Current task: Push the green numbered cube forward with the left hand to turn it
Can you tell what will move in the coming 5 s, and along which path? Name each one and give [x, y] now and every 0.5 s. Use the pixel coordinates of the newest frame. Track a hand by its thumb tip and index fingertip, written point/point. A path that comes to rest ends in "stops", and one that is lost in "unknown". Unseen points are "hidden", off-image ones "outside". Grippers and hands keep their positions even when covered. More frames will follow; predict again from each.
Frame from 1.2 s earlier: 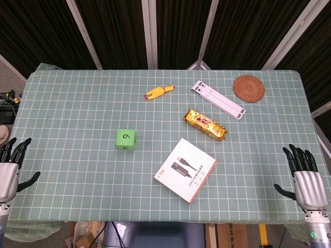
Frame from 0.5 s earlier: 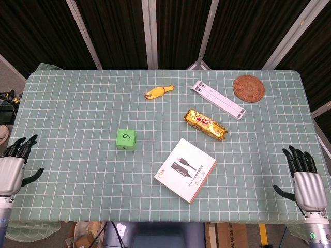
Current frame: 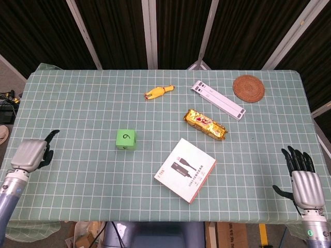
green numbered cube: [126, 139] [126, 139] [126, 139] [129, 140] [134, 141] [138, 141] [140, 139] [143, 136] [143, 133] [140, 129] [134, 125]
left robot hand: [52, 151]/[59, 131] [80, 146]/[92, 134] [98, 150]/[110, 139] [108, 154]/[120, 144] [115, 157]/[128, 148] [123, 160]/[137, 150] [131, 158]/[144, 147] [136, 153]/[148, 143] [142, 148]/[152, 138] [139, 144]/[148, 133] [134, 139]/[141, 128]
right robot hand: [273, 186]/[282, 149] [273, 186]/[282, 149] [274, 185]/[284, 149] [275, 185]/[286, 149] [277, 185]/[289, 148] [278, 185]/[290, 149] [278, 185]/[290, 149] [277, 186]/[289, 149] [276, 186]/[286, 150] [274, 187]/[283, 150] [274, 187]/[283, 150]

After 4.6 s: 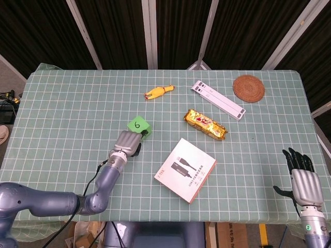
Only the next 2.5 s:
green numbered cube: [140, 128] [132, 124] [128, 121] stops
left robot hand: [139, 143]/[147, 132] [133, 138]/[140, 127] [131, 135]/[135, 122] [135, 132]/[138, 118] [130, 131]/[134, 115] [108, 130]/[113, 112]

